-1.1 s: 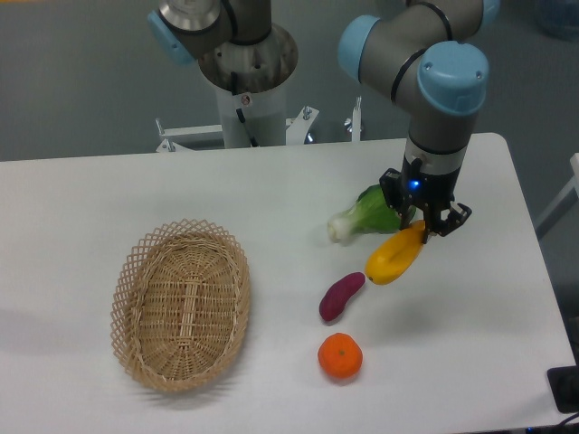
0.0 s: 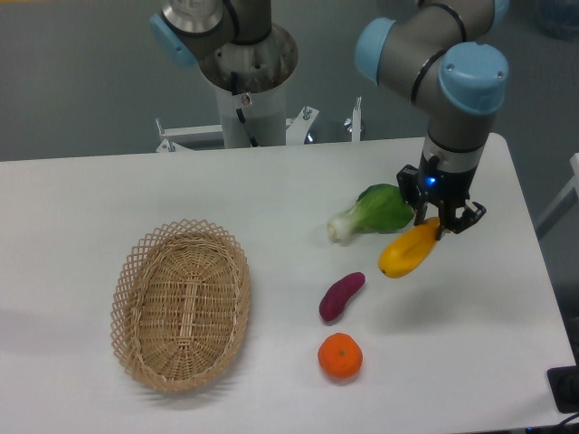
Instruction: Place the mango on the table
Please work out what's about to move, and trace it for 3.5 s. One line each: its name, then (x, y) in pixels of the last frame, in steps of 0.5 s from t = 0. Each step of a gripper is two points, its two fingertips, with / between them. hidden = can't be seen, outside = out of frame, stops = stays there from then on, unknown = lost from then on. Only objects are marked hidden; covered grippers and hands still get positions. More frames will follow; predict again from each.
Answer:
yellow mango: (410, 249) (432, 260) (436, 276) (427, 285) (422, 285) stops
gripper: (438, 233)/(420, 222) (460, 247)/(443, 235) (465, 262)/(448, 251) (456, 273)/(440, 262) (448, 272)/(431, 260) (469, 277)/(429, 249) (488, 270)/(444, 241) (496, 248)/(449, 218)

